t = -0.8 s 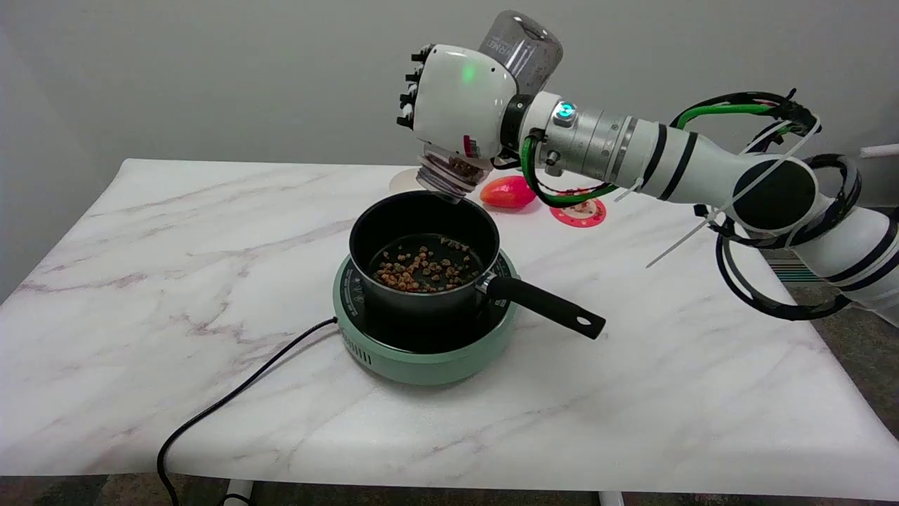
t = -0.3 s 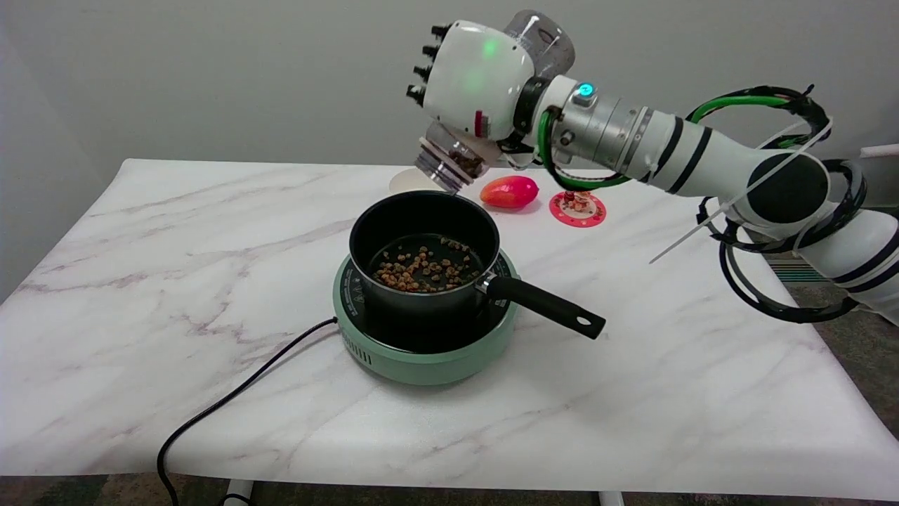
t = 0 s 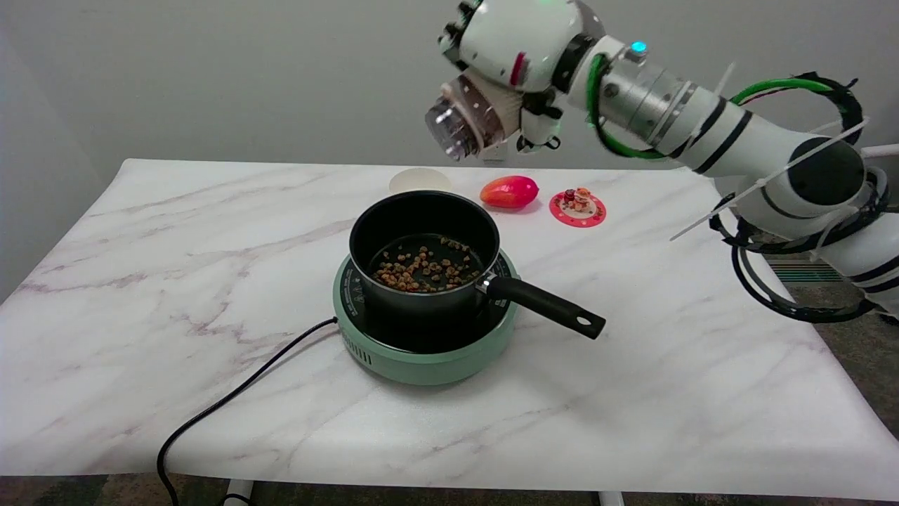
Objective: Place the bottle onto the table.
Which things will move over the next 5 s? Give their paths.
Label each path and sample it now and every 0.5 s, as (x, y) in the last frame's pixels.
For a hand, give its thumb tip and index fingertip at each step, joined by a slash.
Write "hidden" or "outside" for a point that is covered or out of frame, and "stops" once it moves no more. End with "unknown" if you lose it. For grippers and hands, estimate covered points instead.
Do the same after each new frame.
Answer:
clear bottle with beige sleeve: (517, 80) (595, 84) (664, 127) (707, 174) (700, 191) (664, 190) (657, 202) (649, 214) (642, 226) stops
white five-fingered robot hand: (518, 142)/(478, 84) (568, 145)/(552, 85) (629, 170)/(635, 119) (672, 200)/(683, 159) (667, 212)/(680, 173) (632, 208)/(646, 173) (625, 218)/(641, 183) (617, 229)/(635, 194) (610, 239)/(629, 204) (614, 249)/(634, 194) (617, 256)/(636, 188)

